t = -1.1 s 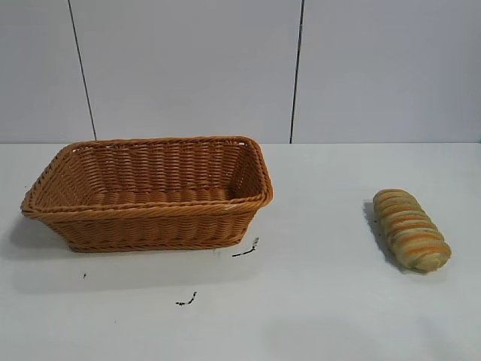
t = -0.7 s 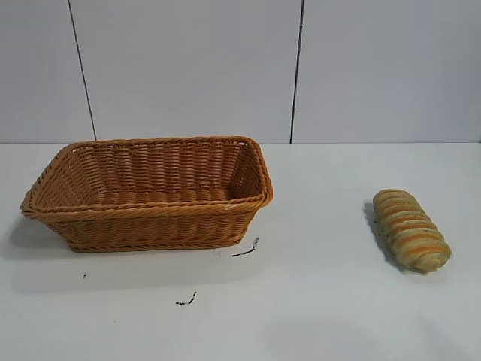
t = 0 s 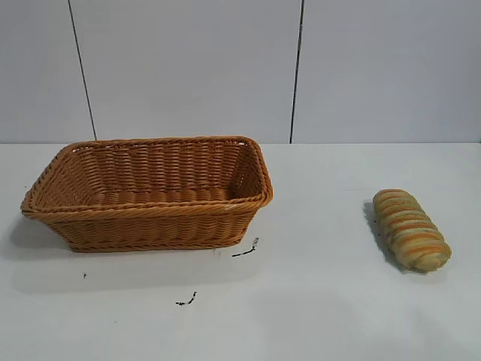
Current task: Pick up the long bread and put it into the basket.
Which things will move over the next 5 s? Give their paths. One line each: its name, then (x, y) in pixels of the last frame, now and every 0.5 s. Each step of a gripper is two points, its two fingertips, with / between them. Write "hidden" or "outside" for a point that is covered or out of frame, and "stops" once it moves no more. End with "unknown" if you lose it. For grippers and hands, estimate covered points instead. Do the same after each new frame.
long striped bread: (411, 229) (411, 229) (411, 229) (411, 229) (411, 229) (413, 225) (420, 203) (430, 127) (334, 67) (213, 77) (167, 139)
black robot gripper: outside outside (448, 149)/(479, 147) (419, 178)/(465, 176) (391, 207)/(449, 205) (373, 226)/(435, 223) (399, 203)/(432, 195) (409, 129)/(439, 121) (318, 72)/(345, 63) (199, 84)/(218, 74) (158, 149)/(172, 137)

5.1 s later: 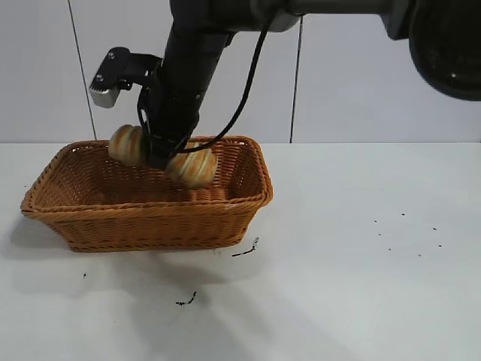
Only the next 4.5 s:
long striped bread: (163, 156) (149, 175) (134, 193) (126, 204) stops
black robot gripper: (156, 168)/(169, 156) (135, 133)/(168, 121) (113, 99)/(167, 86) (140, 74)/(207, 63) (230, 61)/(297, 54) (319, 48)/(387, 46) (373, 41)/(441, 41) outside outside outside

